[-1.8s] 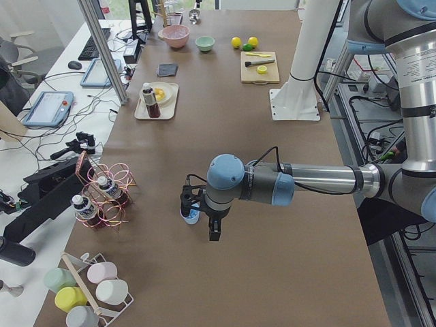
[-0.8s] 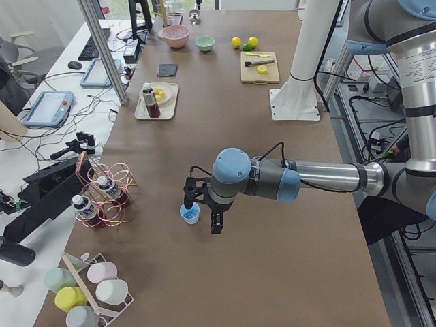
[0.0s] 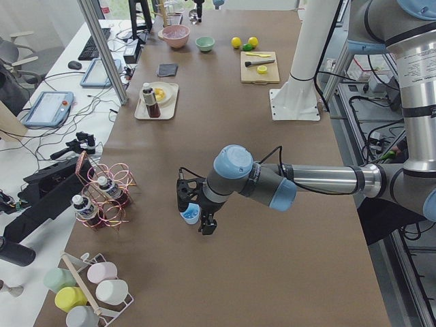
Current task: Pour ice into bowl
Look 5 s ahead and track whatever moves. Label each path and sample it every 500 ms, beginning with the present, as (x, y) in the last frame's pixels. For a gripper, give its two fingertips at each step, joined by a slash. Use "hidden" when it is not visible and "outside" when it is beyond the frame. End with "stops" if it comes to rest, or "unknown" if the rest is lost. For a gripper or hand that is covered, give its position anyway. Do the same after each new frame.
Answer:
green bowl: (205, 44) (205, 44) (205, 44) (205, 44) (205, 44) (203, 45) (204, 45) (203, 44) (199, 41) (196, 39) (190, 44)
robot's left gripper: (201, 230)/(198, 205) (196, 220)/(190, 196) (191, 213)/(185, 192) (189, 209)/(182, 189) (191, 207)/(184, 189) (195, 210)/(189, 193) (201, 217)/(194, 201) (202, 215)/(194, 199) (200, 218)/(192, 203) (201, 220)/(193, 205) (199, 224)/(191, 209)
robot's right gripper: (202, 25)/(202, 19) (202, 33)/(202, 27) (201, 37)/(201, 31) (201, 41)/(201, 35) (202, 43)/(202, 37) (204, 42)/(204, 40) (206, 43)/(206, 42) (206, 42)/(206, 41) (203, 38)/(203, 38) (198, 35)/(198, 34) (193, 39)/(193, 39)

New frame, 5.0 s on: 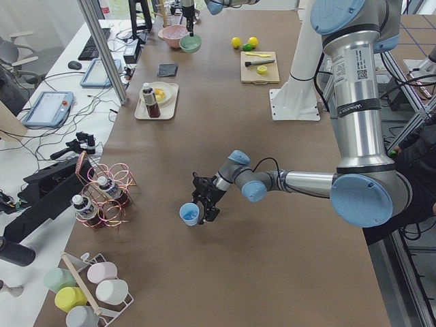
light blue cup: (189, 214) (187, 214) (185, 215) (183, 210) (182, 193) (183, 186) (183, 181) (181, 175) (180, 165) (183, 140) (188, 119)
green bowl: (190, 44) (190, 58) (190, 72) (192, 87) (198, 101) (201, 112) (203, 116) stops
ice cubes: (189, 215) (187, 216) (184, 216) (182, 212) (182, 194) (183, 187) (182, 183) (180, 177) (178, 172) hidden hidden
robot's left gripper: (199, 224)/(191, 209) (195, 228)/(186, 213) (191, 230)/(184, 217) (187, 222)/(180, 211) (187, 203)/(180, 192) (189, 195)/(182, 184) (191, 198)/(183, 188) (192, 193)/(183, 183) (186, 178)/(177, 169) (186, 153)/(177, 144) (195, 126)/(188, 118)
robot's right gripper: (193, 39)/(193, 38) (191, 51)/(191, 51) (193, 66)/(193, 65) (197, 80)/(197, 79) (202, 94)/(202, 93) (204, 105)/(205, 105) (207, 110)/(208, 109) (205, 110)/(205, 107) (187, 88)/(190, 80) (178, 51)/(180, 43) (186, 28)/(187, 21)

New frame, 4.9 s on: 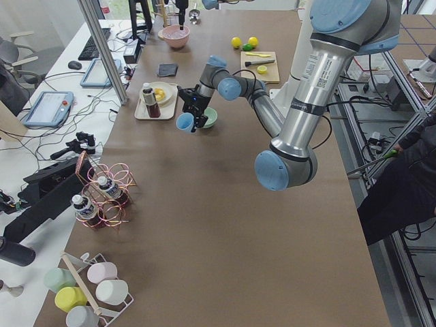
light blue cup: (186, 123) (192, 110) (197, 99) (202, 98) (206, 97) (207, 97) (202, 97) (199, 100) stops
robot's left gripper: (192, 134)/(184, 125) (203, 112)/(196, 103) (202, 107)/(195, 98) (208, 104)/(201, 95) (214, 102)/(207, 93) (213, 101)/(205, 93) (207, 100)/(198, 92) (202, 101)/(193, 95) stops
robot's right gripper: (183, 33)/(184, 26) (194, 22)/(194, 16) (200, 18)/(200, 13) stops

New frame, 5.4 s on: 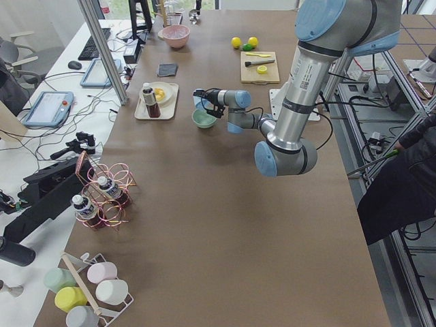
light blue cup: (200, 100) (199, 100) (197, 100) (195, 101) (186, 123) (179, 147) (183, 182) (190, 205) (196, 220) (202, 232) (202, 230)
robot's left gripper: (203, 99)/(195, 95) (203, 98)/(195, 94) (202, 99)/(194, 95) (198, 100)/(189, 93) (188, 116)/(179, 108) (180, 149)/(171, 139) (186, 188)/(176, 177) (196, 219)/(187, 207) (205, 241)/(196, 230) (207, 242)/(198, 231) (206, 237)/(197, 227)
robot's right gripper: (200, 17)/(201, 11) (200, 18)/(201, 12) (200, 18)/(201, 12) (200, 18)/(201, 12) (200, 18)/(201, 12) (201, 18)/(202, 12) (200, 18)/(202, 12) (200, 18)/(201, 12) (200, 18)/(201, 12) (200, 19)/(201, 14) (195, 29)/(198, 22)

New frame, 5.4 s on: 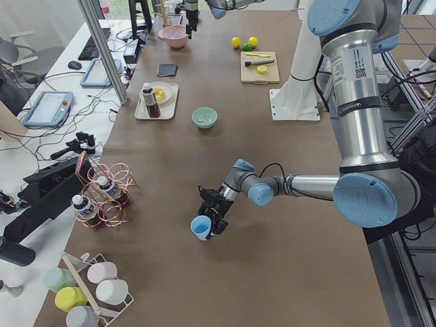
green bowl: (204, 118) (204, 118) (204, 118) (204, 118) (204, 118) (204, 118) (202, 112) (196, 97) (190, 81) (188, 63) (194, 41)
ice cubes: (204, 120) (204, 120) (204, 120) (204, 120) (204, 120) (204, 120) (202, 115) (195, 99) (189, 83) (188, 65) (194, 44)
robot's left gripper: (206, 238)/(198, 228) (209, 237)/(198, 223) (210, 230)/(199, 216) (210, 232)/(200, 217) (206, 239)/(198, 222) (195, 258)/(191, 236) (186, 275)/(186, 248) (192, 269)/(192, 240) (194, 260)/(194, 233) (195, 238)/(196, 213) (196, 228)/(196, 204)
robot's right gripper: (192, 41)/(196, 34) (192, 62)/(197, 53) (205, 86)/(209, 76) (208, 104)/(211, 93) (205, 109)/(207, 99) (204, 113)/(205, 103) (204, 113)/(205, 111) (201, 110)/(201, 109) (190, 89)/(190, 89) (188, 56)/(188, 56) (195, 33)/(195, 33)

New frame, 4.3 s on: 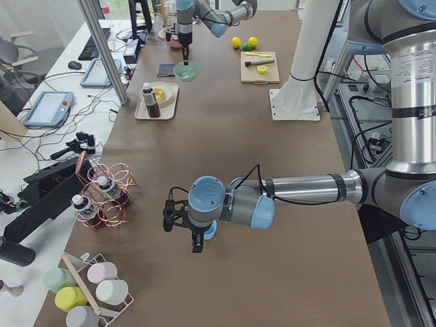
green bowl: (186, 71) (192, 49) (198, 28) (200, 24) (202, 23) (203, 23) (205, 26) (207, 28) stops
ice cubes: (185, 74) (191, 52) (197, 30) (200, 26) (202, 25) (203, 25) (205, 27) (206, 30) stops
robot's left gripper: (196, 246)/(197, 220) (195, 232)/(196, 207) (201, 226)/(200, 201) (210, 235)/(207, 209) (213, 239)/(210, 214) (209, 242)/(207, 216) stops
robot's right gripper: (187, 68)/(187, 67) (192, 40)/(192, 40) (198, 24)/(198, 24) (199, 17)/(199, 17) (201, 19)/(201, 19) (203, 22)/(203, 22) (206, 27)/(206, 26) (207, 28)/(206, 28) (206, 28)/(205, 26) (201, 16)/(200, 12) (202, 7)/(202, 1)

